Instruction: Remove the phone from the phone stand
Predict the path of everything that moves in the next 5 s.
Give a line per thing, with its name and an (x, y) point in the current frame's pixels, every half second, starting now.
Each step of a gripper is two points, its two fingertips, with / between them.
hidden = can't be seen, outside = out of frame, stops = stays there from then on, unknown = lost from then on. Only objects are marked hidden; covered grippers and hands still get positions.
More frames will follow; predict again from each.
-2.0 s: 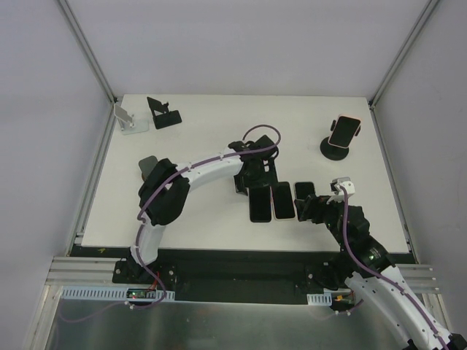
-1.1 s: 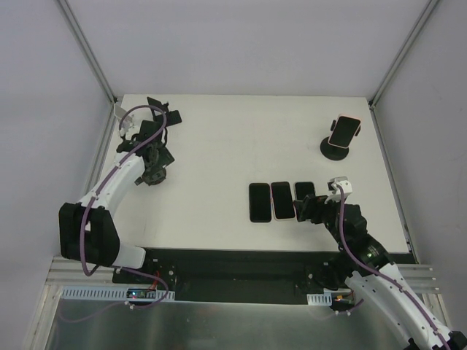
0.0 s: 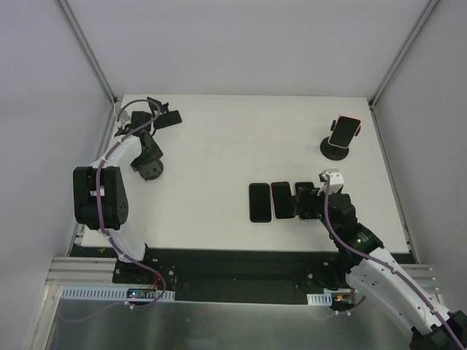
grey phone stand with round base: (148, 165) (130, 135) (133, 138) stops
black clamp phone stand with round base: (338, 142) (338, 142) (338, 142) (338, 142) (338, 142) (338, 142) (338, 142) (338, 142) (338, 142) (331, 143) (281, 154)
phone in pink case: (344, 131) (344, 131) (344, 131) (344, 131) (344, 131) (344, 131) (344, 131) (344, 131) (344, 131) (338, 132) (290, 142)
robot's left gripper: (140, 168)/(154, 160) (121, 137)/(134, 128) (122, 141)/(141, 130) (122, 132)/(141, 118) (149, 121)/(170, 108) (176, 126)/(199, 119) (193, 145)/(216, 143) (197, 151)/(219, 151) (197, 153)/(219, 153) (198, 153)/(220, 153) (191, 150)/(214, 153)
robot's right gripper: (291, 196)/(315, 193) (293, 193)/(317, 191) (294, 190)/(318, 190) (294, 189)/(318, 189) (296, 176)/(321, 178) (324, 148)/(349, 157) (341, 122)/(367, 130) (339, 109)/(365, 114) (337, 116)/(363, 120) (336, 117)/(357, 118) (277, 131)/(294, 122)

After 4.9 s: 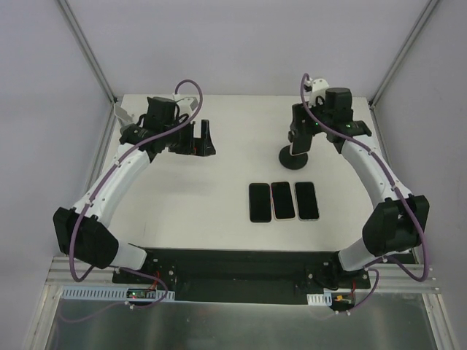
black clamp phone stand with round base: (295, 149) (230, 169) (213, 178) (212, 179) (212, 179) (212, 179) (215, 178) stops
phone in pink case: (303, 139) (240, 158) (222, 166) (221, 166) (221, 166) (221, 166) (225, 165) (227, 162) stops
robot's left gripper: (193, 149)/(216, 151) (180, 166)/(203, 172) (180, 179)/(201, 190) (189, 166)/(204, 187) (198, 149)/(208, 169) (207, 152)/(212, 168) (215, 167)/(215, 169) stops
robot's right gripper: (292, 126)/(311, 119) (228, 149)/(237, 133) (211, 165)/(215, 147) (217, 163)/(223, 136) (240, 181)/(252, 157) (245, 177)/(260, 155) (239, 174)/(258, 157) (228, 164)/(249, 150) (224, 159)/(240, 150) (221, 150)/(228, 146) (224, 149)/(225, 148)

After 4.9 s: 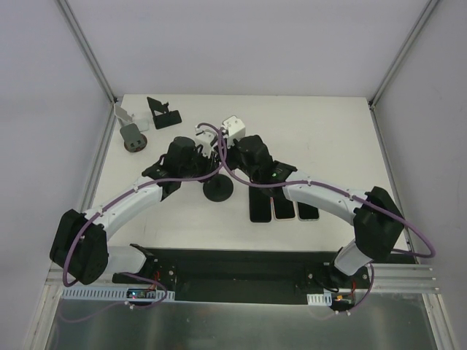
black clamp phone stand with round base: (218, 177) (219, 178) (216, 182) (209, 182) (225, 174) (227, 173) (229, 174) (233, 178) (227, 183) (221, 181) (214, 178)
phone in pink case: (228, 158) (231, 162) (228, 167) (225, 164) (235, 157) (236, 157) (242, 157) (245, 160) (236, 160) (235, 146) (247, 129)
robot's left gripper: (213, 169)/(215, 170) (214, 173)/(217, 173) (210, 178)/(213, 178) (206, 175)/(208, 175) (192, 165)/(215, 171) (212, 152)/(230, 163) (231, 157)/(233, 159) (231, 160)/(235, 163) (221, 165)/(226, 167) (216, 165)/(221, 167) (207, 162)/(213, 164)
robot's right gripper: (223, 149)/(224, 148) (231, 156)/(233, 155) (229, 158)/(231, 157) (229, 153)/(231, 153) (236, 147)/(238, 146) (234, 149)/(235, 147) (236, 149)/(238, 148) (243, 155)/(245, 154) (237, 156)/(239, 155) (227, 145)/(229, 144) (244, 115)/(246, 114)

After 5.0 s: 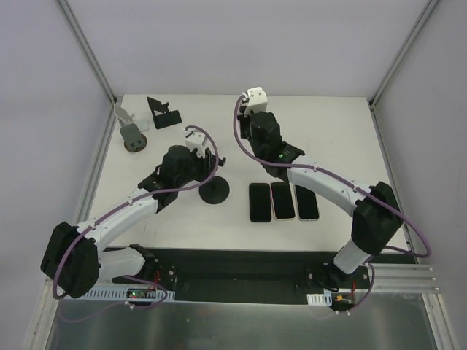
black clamp phone stand with round base: (214, 179) (181, 148) (162, 127) stops
phone in pink case: (247, 129) (275, 148) (293, 161) (296, 169) (292, 166) (285, 165) (284, 168) (282, 169) (276, 179) (245, 187) (238, 198)
robot's left gripper: (208, 163)/(213, 165) (164, 130)/(170, 130) (152, 109)/(158, 109) (145, 106)/(169, 105) (200, 131)/(227, 143) (262, 164)/(281, 187) (277, 166)/(288, 181) (281, 173)/(282, 174) (264, 180)/(265, 181) (229, 177)/(230, 177) (237, 197)/(238, 196)
robot's right gripper: (244, 114)/(246, 114) (278, 146)/(280, 145) (295, 160)/(297, 159) (298, 166)/(300, 166) (295, 160)/(297, 160) (288, 162)/(290, 163) (289, 168)/(290, 168) (289, 164)/(292, 167) (295, 148)/(308, 161) (314, 155)/(337, 163) (321, 164)/(345, 170)

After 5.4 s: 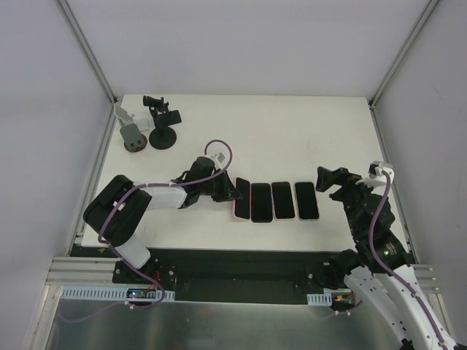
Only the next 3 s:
robot's left gripper: (241, 197)/(242, 196) (235, 199)/(243, 196) (229, 199)/(247, 194) (193, 178)/(216, 174) (143, 151)/(172, 147) (107, 157)/(138, 152) (106, 160)/(138, 154)
robot's right gripper: (320, 167)/(345, 173) (318, 169)/(343, 174) (318, 170)/(344, 175) (323, 175)/(350, 178) (353, 176)/(384, 184) (370, 172)/(403, 183) (372, 172)/(406, 184)

